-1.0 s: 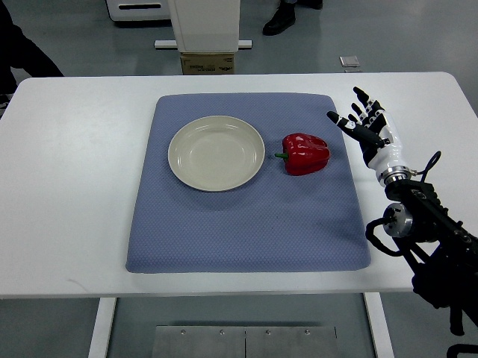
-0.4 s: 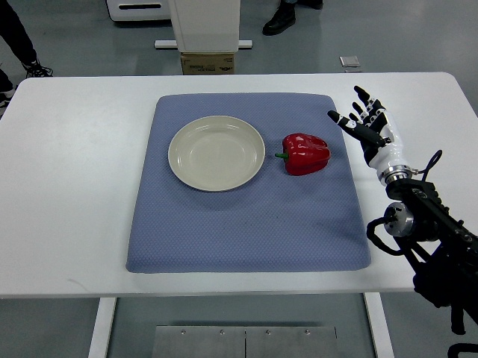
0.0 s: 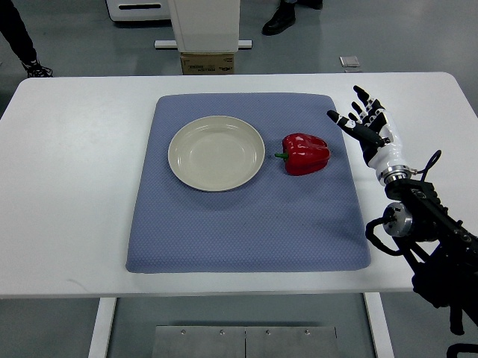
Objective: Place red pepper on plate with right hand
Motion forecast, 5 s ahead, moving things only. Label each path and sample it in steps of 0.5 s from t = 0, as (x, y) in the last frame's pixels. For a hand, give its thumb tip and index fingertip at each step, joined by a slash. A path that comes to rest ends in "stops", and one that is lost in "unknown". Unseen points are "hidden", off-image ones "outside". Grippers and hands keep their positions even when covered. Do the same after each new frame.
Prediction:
red bell pepper: (305, 154) (305, 154) (305, 154) (305, 154) (305, 154) (305, 154) (305, 154) (304, 155) (303, 153) (286, 143) (255, 126)
right robot hand: (328, 112)/(354, 87) (327, 112)/(354, 87) (322, 117)/(346, 88) (310, 130)/(328, 91) (297, 150)/(305, 100) (288, 162)/(288, 112) (295, 171)/(290, 123) (292, 176)/(287, 130) (290, 172)/(286, 130) (273, 159)/(270, 119) (242, 142)/(239, 101)

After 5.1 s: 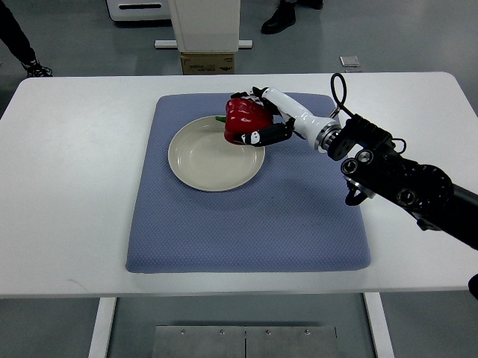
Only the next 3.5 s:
red bell pepper: (247, 122) (213, 137) (214, 146) (224, 153) (229, 159) stops
right robot hand: (234, 138)/(232, 96) (202, 155)/(195, 112) (202, 162)/(196, 120) (210, 168)/(205, 126) (215, 163)/(212, 118) (234, 138)/(242, 91) (282, 116)/(301, 78) (320, 113)/(346, 86)

